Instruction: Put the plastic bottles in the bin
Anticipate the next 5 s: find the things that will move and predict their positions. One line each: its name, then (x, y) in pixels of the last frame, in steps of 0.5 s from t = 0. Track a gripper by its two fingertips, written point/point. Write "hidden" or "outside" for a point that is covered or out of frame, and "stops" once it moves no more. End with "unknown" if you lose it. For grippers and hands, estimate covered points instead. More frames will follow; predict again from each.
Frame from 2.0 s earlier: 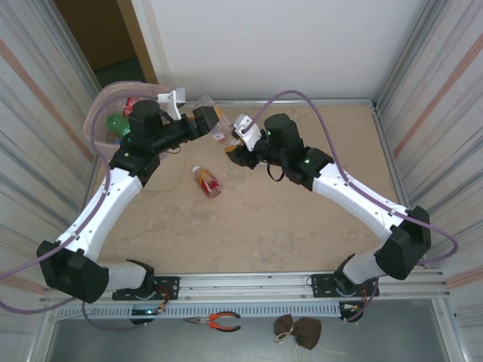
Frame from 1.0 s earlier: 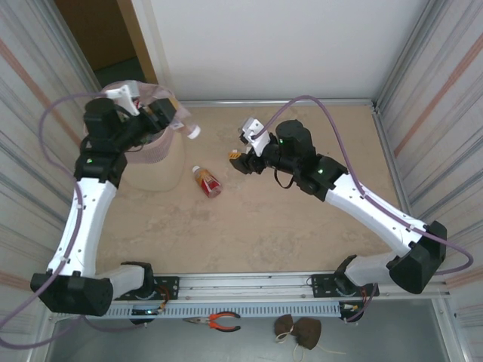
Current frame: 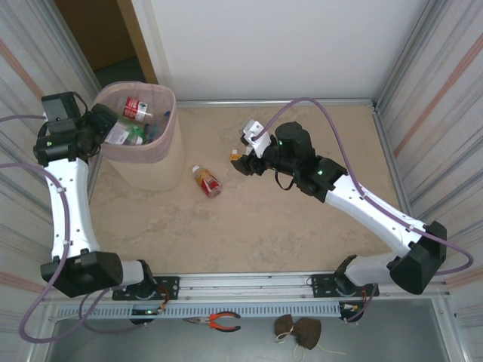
bottle with red and gold label: (207, 182) (207, 182) (207, 182) (207, 182) (207, 182) (207, 182) (207, 182) (205, 182) (200, 182) (202, 178) (207, 158)
robot's left gripper: (97, 136)/(110, 116) (95, 135)/(109, 112) (102, 124)/(117, 104) (110, 127)/(125, 108) (107, 117)/(122, 98) (108, 119)/(123, 101) (117, 121)/(131, 107) (120, 121)/(133, 108) (122, 122)/(134, 109) (124, 123)/(135, 110) (143, 119)/(153, 108)
robot's right gripper: (232, 155)/(244, 138) (232, 155)/(244, 138) (233, 155)/(245, 139) (235, 157)/(247, 141) (247, 150)/(261, 137) (245, 160)/(257, 149) (210, 179)/(223, 166) (197, 190)/(211, 177) (200, 192)/(212, 182) (204, 191)/(214, 182) (208, 169)/(219, 159)

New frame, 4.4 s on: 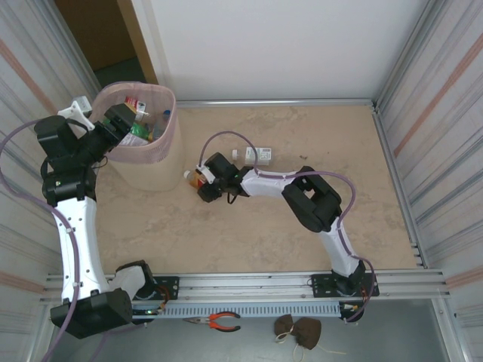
bottle with red and gold label: (201, 182) (206, 162) (211, 145) (210, 138) (191, 125) (171, 112) (149, 97) (144, 97) (153, 108) (155, 115) (155, 115)
robot's left gripper: (123, 123)/(134, 109) (137, 119)/(146, 108) (173, 113)/(183, 108) (196, 119)/(203, 116) (200, 117)/(203, 116) (168, 97)/(172, 96) (117, 76)/(123, 75) (124, 80)/(130, 79) (139, 95)/(149, 93) (131, 104)/(146, 102) (148, 103)/(155, 102)
robot's right gripper: (203, 192)/(213, 183) (207, 173)/(219, 164) (211, 157)/(223, 147) (213, 153)/(225, 140) (214, 152)/(226, 140) (218, 152)/(236, 135) (222, 155)/(240, 139) (225, 157)/(243, 141) (229, 159)/(248, 143) (231, 158)/(249, 142) (234, 157)/(253, 142)

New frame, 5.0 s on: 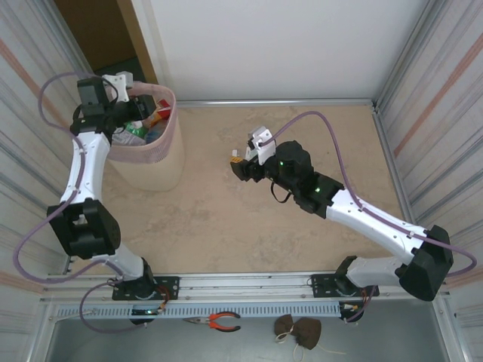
square clear bottle with pale green label: (253, 155) (253, 155) (253, 155) (253, 155) (253, 155) (253, 155) (252, 158) (247, 156) (236, 152) (238, 149) (217, 129)
robot's left gripper: (147, 103)/(155, 101) (145, 110)/(152, 107) (131, 99)/(140, 97) (133, 109)/(143, 108) (135, 116)/(145, 115) (136, 120)/(146, 118) (136, 119)/(146, 117) (157, 125)/(166, 124) (192, 140)/(202, 140) (216, 143)/(226, 144) (220, 142)/(227, 142)
robot's right gripper: (234, 157)/(253, 142) (247, 152)/(266, 140) (264, 147)/(283, 138) (269, 155)/(282, 139) (261, 163)/(268, 142) (259, 166)/(262, 148) (260, 168)/(262, 155) (255, 169)/(258, 154) (243, 169)/(247, 150) (241, 166)/(246, 147) (242, 166)/(247, 146)

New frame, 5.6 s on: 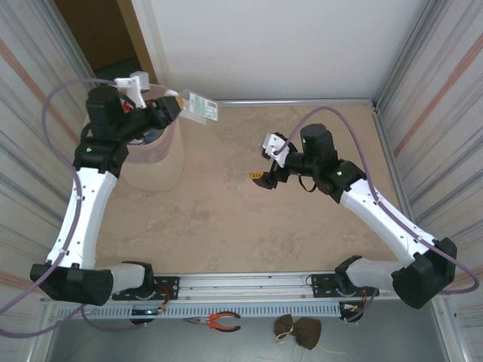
clear bottle with white label: (124, 137) (124, 137) (124, 137) (124, 138) (124, 138) (125, 138) (125, 138) (125, 138) (127, 136) (131, 131) (135, 125)
bottle with red and gold label: hidden (155, 119) (155, 119) (155, 119) (155, 120) (155, 120) (155, 120) (155, 120) (157, 118) (160, 113) (162, 108)
square clear bottle with pale green label: (193, 106) (138, 84) (146, 102) (147, 109) (147, 112) (146, 113) (146, 113) (146, 113) (148, 111) (151, 106) (153, 101)
cream bin with pink liner: (138, 136) (138, 136) (138, 136) (138, 136) (138, 136) (138, 136) (138, 136) (138, 136) (139, 133) (141, 128) (144, 122)
robot's left gripper: (173, 103)/(181, 101) (117, 87)/(124, 82) (124, 103)/(129, 97) (121, 115)/(131, 104) (109, 110)/(123, 100) (117, 128)/(132, 121) (121, 168)/(141, 160) (127, 196)/(148, 182) (138, 180)/(163, 176) (144, 174)/(169, 175) (153, 167)/(177, 170)
robot's right gripper: (251, 172)/(261, 145) (256, 173)/(268, 145) (259, 178)/(271, 150) (261, 179)/(273, 151) (263, 179)/(277, 152) (270, 173)/(287, 150) (288, 177)/(309, 161) (310, 178)/(337, 173) (320, 175)/(347, 174) (323, 171)/(350, 172) (320, 168)/(345, 169)

